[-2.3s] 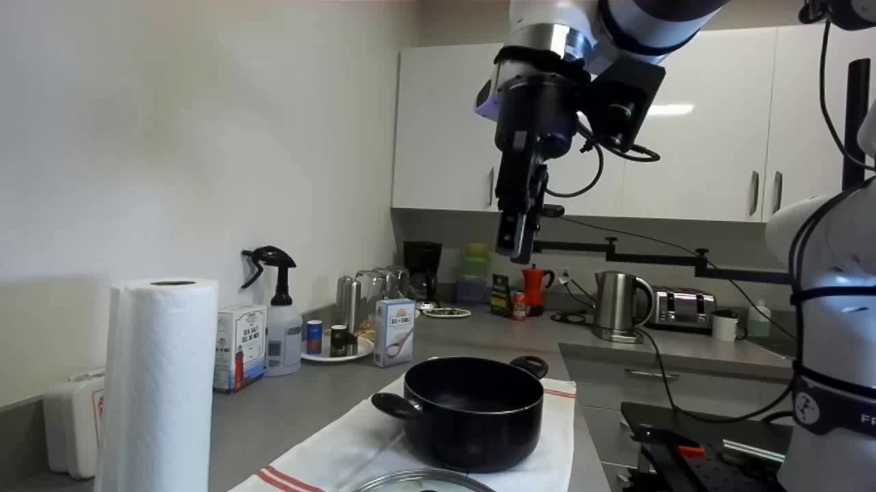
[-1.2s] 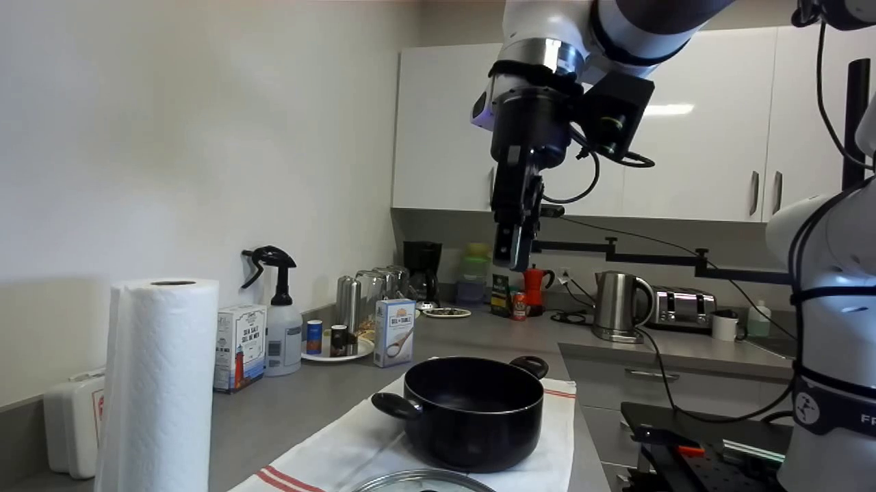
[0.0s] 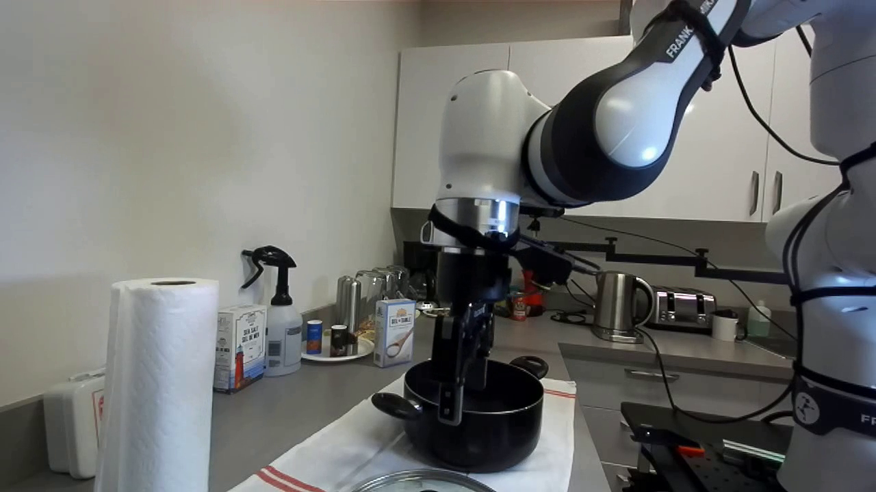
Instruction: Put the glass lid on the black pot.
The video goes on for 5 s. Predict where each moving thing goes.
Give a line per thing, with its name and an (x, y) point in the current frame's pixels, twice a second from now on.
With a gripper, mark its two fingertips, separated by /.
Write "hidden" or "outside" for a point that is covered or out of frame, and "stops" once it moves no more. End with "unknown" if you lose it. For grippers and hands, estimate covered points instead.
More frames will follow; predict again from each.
glass lid: (424, 487) (424, 487) (424, 487) (425, 487) (427, 487) (429, 487) (438, 484) (454, 469) (457, 432) (456, 391) (466, 368)
gripper: (474, 387)/(450, 419) (453, 428)/(423, 466) (452, 474)/outside outside outside outside (460, 488)/outside (471, 428)/(465, 456) (465, 382)/(454, 401) (466, 353)/(451, 363) (475, 336)/(459, 344)

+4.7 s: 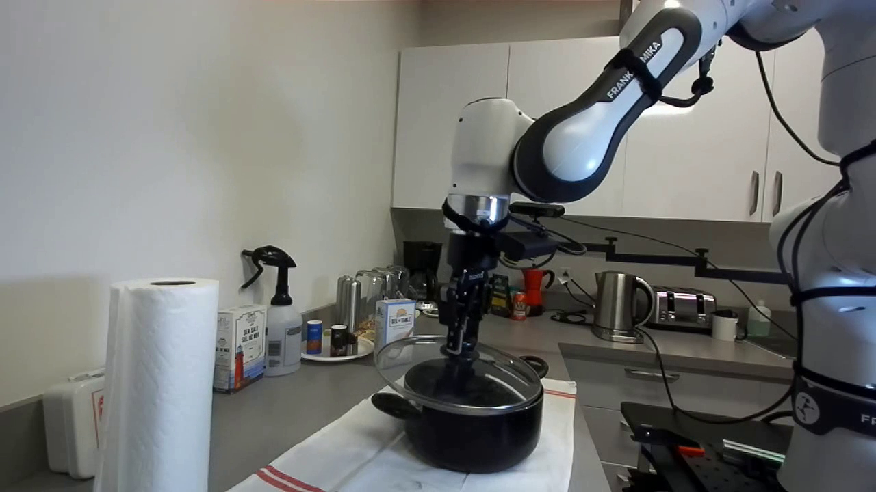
glass lid: (458, 374) (473, 363) (482, 362) (484, 362) (483, 363) (478, 369) (469, 372) (468, 376) stops
gripper: (469, 343)/(453, 351) (483, 335)/(467, 342) (493, 336)/(477, 343) (494, 335)/(478, 341) (493, 337)/(477, 342) (487, 343)/(471, 349) (479, 346)/(462, 352) (477, 352)/(461, 358) stops

